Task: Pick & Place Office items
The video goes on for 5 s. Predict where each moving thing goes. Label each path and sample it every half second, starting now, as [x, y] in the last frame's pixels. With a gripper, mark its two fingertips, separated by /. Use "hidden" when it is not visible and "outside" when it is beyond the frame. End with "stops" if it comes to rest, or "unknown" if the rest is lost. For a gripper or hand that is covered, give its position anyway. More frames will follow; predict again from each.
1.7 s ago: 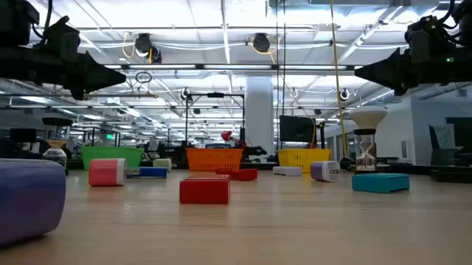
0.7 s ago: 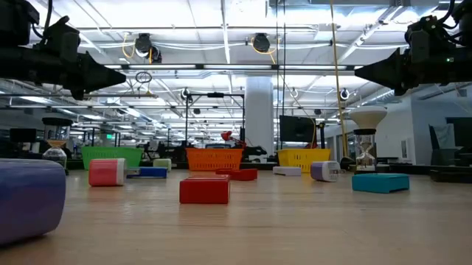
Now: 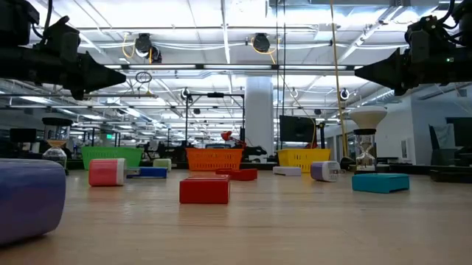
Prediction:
robot's left gripper: [126, 79]/[126, 77] [126, 79]/[126, 77] [126, 79]/[126, 77] [126, 79]/[126, 77] [126, 79]/[126, 77] [125, 53]/[125, 52] [127, 71]/[127, 70] [126, 42]/[126, 40] [127, 45]/[126, 43] [126, 49]/[126, 46] [136, 68]/[136, 68]

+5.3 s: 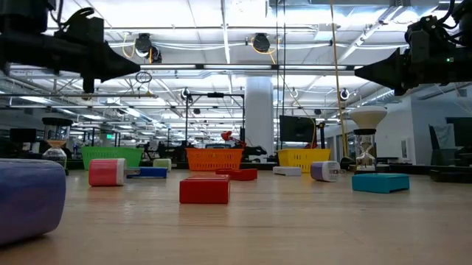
robot's left gripper: [143, 68]/[143, 68] [165, 50]/[165, 49] [182, 69]/[183, 68] [185, 85]/[186, 84] [185, 86]/[186, 86] [179, 97]/[180, 96] [163, 105]/[163, 105] [165, 133]/[166, 133] [163, 151]/[170, 151] [161, 163]/[167, 165] [162, 165]/[167, 166]

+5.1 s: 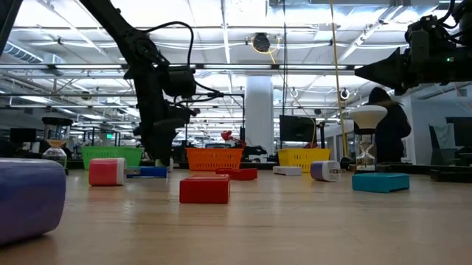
light green USB charger: [164, 166] [166, 166] [181, 159] [202, 148] [208, 154] [218, 160] [219, 161] [216, 164] [212, 165] stops
robot's left gripper: [161, 166]/[168, 166] [164, 165]/[168, 166] [176, 163]/[180, 164] [209, 151]/[212, 149] [205, 151]/[208, 149] [218, 164]/[222, 163] [215, 171]/[218, 171] [208, 181]/[212, 180] [191, 169]/[196, 167] [198, 144]/[207, 135] [207, 154]/[216, 155]

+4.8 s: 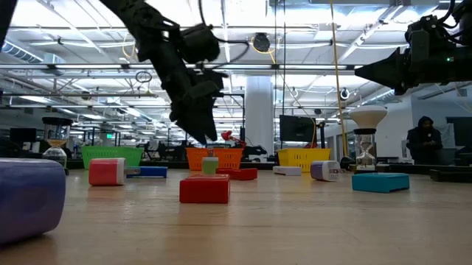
light green USB charger: [210, 166] [209, 166] [205, 157] [172, 124] [134, 121] [119, 137] hidden hidden hidden hidden hidden
robot's left gripper: [206, 146]/[216, 142] [208, 164]/[215, 167] [213, 165]/[216, 166] [174, 116]/[179, 115] [127, 124]/[135, 124] [119, 139]/[128, 138] [123, 154]/[132, 154] [125, 158]/[134, 157] [121, 159]/[134, 158] [121, 150]/[133, 150] [114, 149]/[117, 149]

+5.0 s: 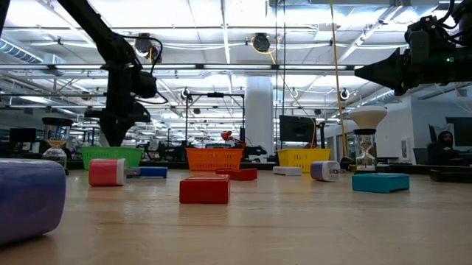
green plastic basket: [112, 158] [112, 158] [112, 158] [116, 158] [118, 158] [119, 158] [119, 158] [124, 158] [129, 158] stops
robot's left gripper: [114, 149]/[117, 149] [124, 149]/[125, 149] [124, 158]/[124, 158] [134, 158]/[134, 158] [138, 148]/[139, 148] [135, 145]/[135, 145] [140, 150]/[140, 150] [149, 151]/[149, 151] [156, 149]/[157, 149] [149, 116]/[150, 116] [165, 100]/[165, 100]

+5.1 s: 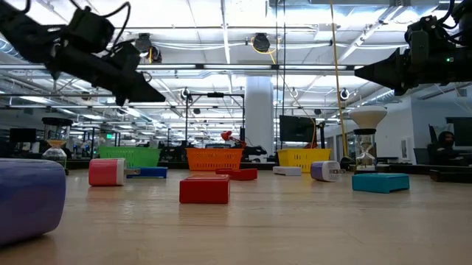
hourglass with black caps: [365, 152] [365, 152] [365, 152] [365, 152] [365, 152] [365, 152] [365, 152] [355, 152] [346, 152] stops
robot's left gripper: [167, 98]/[167, 98] [166, 81]/[166, 81] [166, 84]/[166, 83] [167, 79]/[167, 79] stops
robot's right gripper: [358, 85]/[358, 85] [358, 85]/[358, 85] [359, 66]/[359, 66] [358, 93]/[359, 93] [357, 103]/[358, 103] [358, 105]/[371, 109] [354, 132]/[372, 132] [362, 139]/[375, 138] [354, 133]/[362, 133] [347, 114]/[355, 115] [333, 127]/[352, 126]

